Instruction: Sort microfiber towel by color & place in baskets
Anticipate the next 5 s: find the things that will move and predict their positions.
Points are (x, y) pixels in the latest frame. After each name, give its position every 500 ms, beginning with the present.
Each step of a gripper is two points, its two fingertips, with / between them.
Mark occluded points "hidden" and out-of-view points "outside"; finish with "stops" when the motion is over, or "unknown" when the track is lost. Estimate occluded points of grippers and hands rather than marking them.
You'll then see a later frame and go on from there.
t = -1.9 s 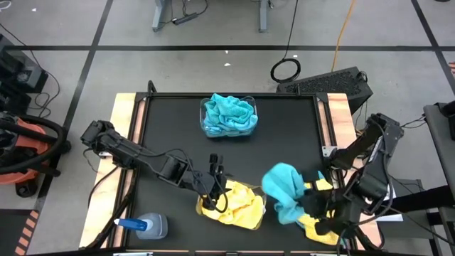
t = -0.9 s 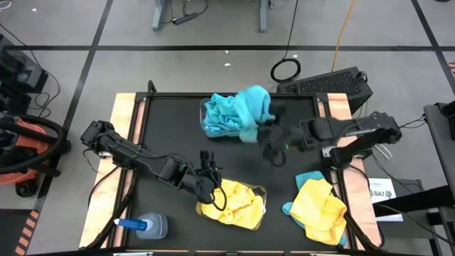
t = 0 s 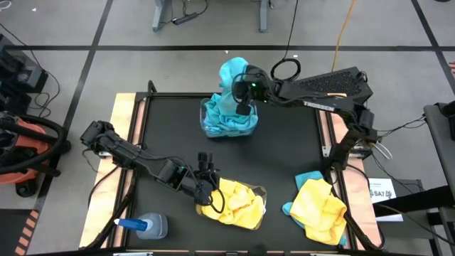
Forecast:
teal microfiber towel: (232, 84) (229, 98) (227, 109) (227, 112) (228, 115) (231, 119) stops
clear basket of teal towels: (229, 117) (229, 118) (229, 120) (228, 122) (230, 125) (233, 130) stops
robot's left gripper: (220, 170)/(219, 181) (219, 173)/(218, 184) (219, 173)/(218, 184) (219, 173)/(218, 184) (219, 173)/(218, 184) (219, 173)/(218, 184) (219, 173)/(218, 184) (219, 172)/(218, 184) (221, 172)/(220, 183) (229, 173)/(228, 185) (239, 172)/(238, 184)
robot's right gripper: (234, 88)/(234, 88) (227, 106)/(227, 106) (227, 120)/(227, 120) (227, 125)/(227, 124) (228, 126)/(228, 122) (233, 123)/(234, 116) (244, 127)/(244, 119) (269, 154)/(267, 146) (286, 187)/(283, 178) (301, 204)/(300, 194) (321, 213)/(322, 204)

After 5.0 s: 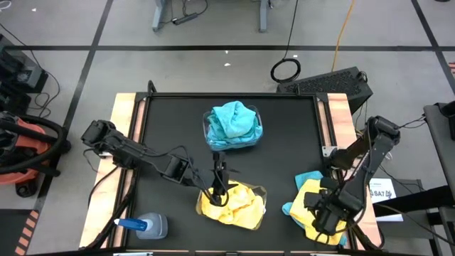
yellow microfiber towel: (319, 212) (319, 211) (318, 211) (317, 210) (311, 206) (295, 197) (271, 196) (243, 198) (228, 200) (227, 199) (266, 177)
yellow microfiber towel: hidden hidden hidden hidden hidden (303, 202) (285, 194) (261, 191) (244, 192) (237, 190) (273, 177)
robot's left gripper: (239, 172)/(238, 184) (248, 174)/(246, 186) (250, 171)/(249, 183) (250, 171)/(249, 182) (256, 175)/(253, 188) (266, 169)/(263, 184) (254, 170)/(249, 187) (223, 161)/(219, 179) (213, 164)/(210, 182) stops
robot's right gripper: (321, 213)/(322, 204) (330, 208)/(332, 200) (324, 204)/(325, 198) (324, 202)/(324, 202) (319, 194)/(319, 194) (303, 187)/(303, 187) (281, 191)/(281, 191) (253, 189)/(253, 189) (239, 195)/(239, 195) (232, 199)/(232, 199) (273, 167)/(273, 167)

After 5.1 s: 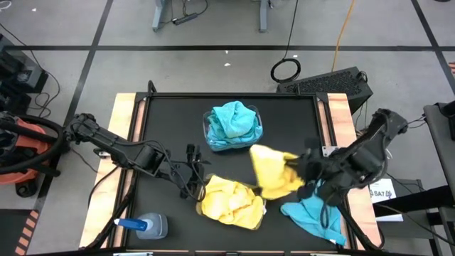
yellow microfiber towel: (275, 171) (290, 166) (290, 173) (289, 180) (288, 182) (286, 180) (283, 165) (271, 184) (258, 201) (249, 199) (240, 198)
yellow microfiber towel: (282, 174) (296, 167) stops
robot's left gripper: (211, 163)/(209, 181) (213, 163)/(211, 180) (214, 163)/(212, 180) (215, 161)/(214, 179) (216, 160)/(214, 178) (218, 161)/(216, 179) (218, 162)/(217, 179) (219, 162)/(217, 179) (216, 161)/(214, 179) (213, 165)/(210, 182) (212, 175)/(208, 192)
robot's right gripper: (282, 161)/(282, 161) (296, 163)/(296, 163) (299, 185)/(301, 177) (292, 189)/(293, 175) (290, 183)/(291, 177) (287, 178)/(287, 177) (295, 153)/(295, 153) (282, 175)/(282, 175) (251, 192)/(251, 192) (231, 194)/(231, 194) (226, 199)/(226, 199)

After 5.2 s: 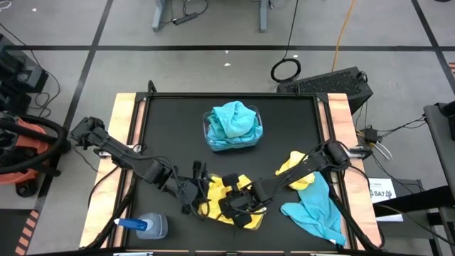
yellow microfiber towel: (236, 197) (239, 200) (242, 200) (245, 200) (244, 200) stops
yellow microfiber towel: (296, 171) (296, 171) (296, 171) (296, 171) (296, 171) (294, 169) (292, 166) (289, 164) (278, 170) (261, 191) (251, 206)
robot's left gripper: (215, 182)/(211, 199) (227, 185)/(224, 201) (233, 190)/(229, 205) (233, 189)/(229, 205) (227, 190)/(225, 205) (226, 192)/(224, 208) (228, 192)/(225, 208) (227, 194)/(223, 210) (227, 188)/(223, 205) (223, 180)/(220, 198) (221, 175)/(218, 192)
robot's right gripper: (227, 201)/(227, 201) (232, 208)/(230, 202) (253, 205)/(251, 193) (285, 202)/(285, 192) (300, 199)/(302, 190) (296, 185)/(299, 178) (291, 182)/(293, 175) (290, 176)/(290, 176) (280, 174)/(280, 174) (269, 190)/(269, 190) (259, 213)/(259, 213)

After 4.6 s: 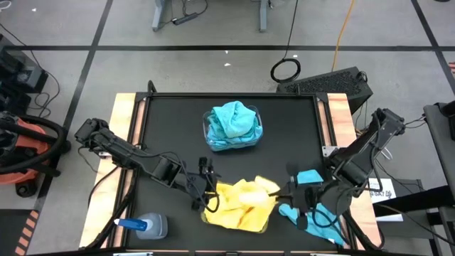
yellow microfiber towel: (258, 195) (249, 208) (246, 211) (248, 212) stops
teal microfiber towel: (313, 207) (313, 207) (313, 207) (313, 207) (313, 207) (313, 207) (313, 207) (312, 207) (309, 206) (302, 206) (290, 184)
robot's left gripper: (222, 178)/(219, 195) (221, 175)/(218, 192) (221, 176)/(218, 193) (224, 183)/(220, 201) (224, 184)/(220, 201) (225, 183)/(221, 201) (227, 180)/(223, 198) (228, 179)/(224, 197) (229, 176)/(225, 194) (230, 175)/(226, 192) (229, 166)/(227, 183)
robot's right gripper: (268, 197)/(268, 197) (257, 215)/(257, 215) (248, 213)/(248, 213) (246, 214)/(246, 214) (249, 219)/(247, 212) (266, 224)/(260, 208) (290, 221)/(288, 205) (314, 226)/(316, 211) (314, 217)/(318, 204) (306, 215)/(306, 214) (297, 188)/(297, 188)

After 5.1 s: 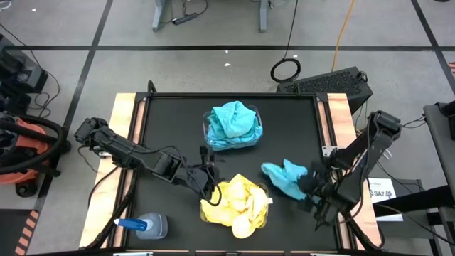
teal microfiber towel: (288, 179) (270, 147) (251, 137) (233, 127) (228, 123) (229, 123) (231, 124) stops
robot's left gripper: (226, 161)/(226, 178) (220, 153)/(221, 169) (218, 157)/(218, 173) (221, 166)/(222, 182) (221, 170)/(222, 187) (221, 170)/(222, 187) (216, 161)/(217, 178) (192, 139)/(197, 155) (178, 134)/(185, 149) (174, 134)/(180, 149) (172, 135)/(178, 149)
robot's right gripper: (295, 181)/(295, 181) (281, 149)/(281, 149) (260, 128)/(260, 128) (241, 114)/(241, 114) (235, 127)/(235, 127) (235, 130)/(235, 129) (237, 128)/(239, 120) (261, 132)/(262, 121) (286, 141)/(285, 130) (289, 148)/(288, 138) (287, 153)/(286, 143)

